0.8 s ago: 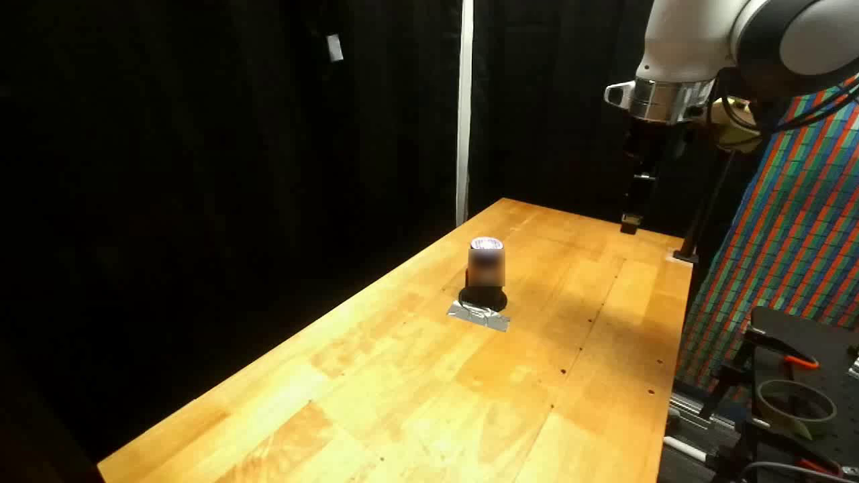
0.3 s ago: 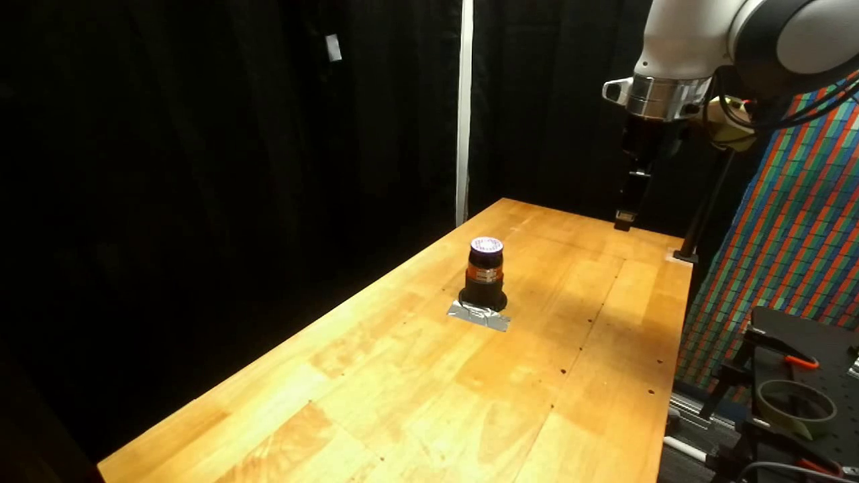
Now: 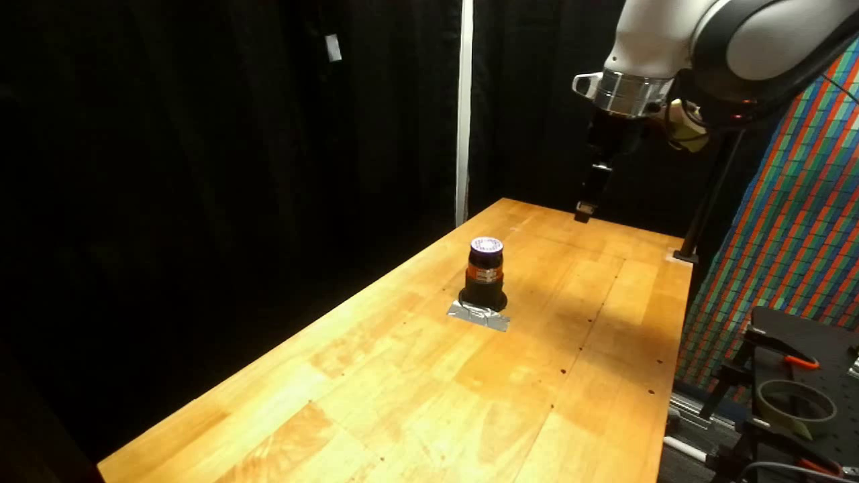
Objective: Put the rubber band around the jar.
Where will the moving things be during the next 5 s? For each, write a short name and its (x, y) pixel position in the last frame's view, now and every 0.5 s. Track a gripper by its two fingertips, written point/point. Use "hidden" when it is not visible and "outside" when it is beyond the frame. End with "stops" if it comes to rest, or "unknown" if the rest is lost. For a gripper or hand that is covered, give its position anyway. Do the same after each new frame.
thin white rubber band: (585, 208) (510, 219) (485, 227) (469, 233) (472, 235) (476, 239) (481, 244) (492, 255) (491, 260) stops
gripper: (590, 197)/(583, 220) (511, 216)/(505, 233) (485, 222)/(477, 236) (479, 233)/(469, 246) (479, 241)/(470, 254) (479, 251)/(470, 266) (492, 245)/(482, 265) (506, 251)/(495, 273) (501, 252)/(486, 277) (511, 257)/(493, 283) (525, 265)/(510, 287)

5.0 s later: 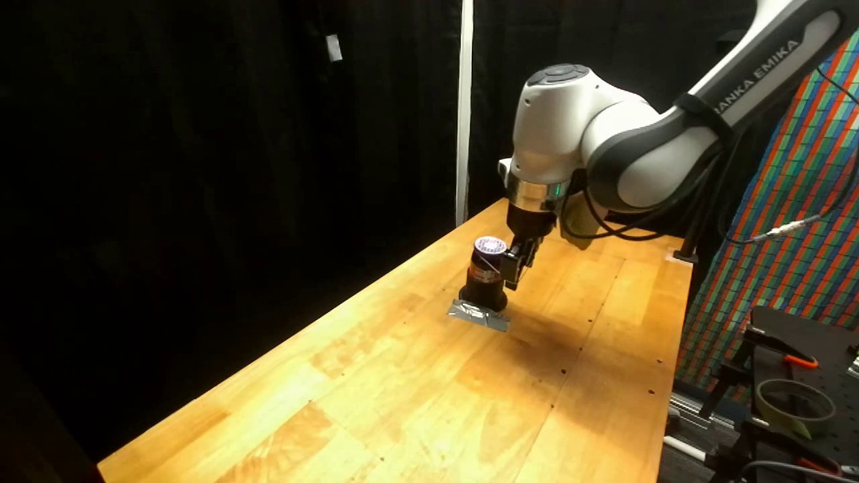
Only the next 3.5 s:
thin white rubber band: (490, 263) (489, 260) (489, 260) (489, 260) (478, 260) (399, 262) (321, 263) (258, 264)
gripper: (525, 265)/(510, 287) (526, 260)/(521, 266) (517, 246)/(512, 250) (514, 254)/(509, 258) (522, 265)/(516, 268) (520, 256)/(514, 259) (521, 256)/(515, 259) (540, 229)/(520, 244)

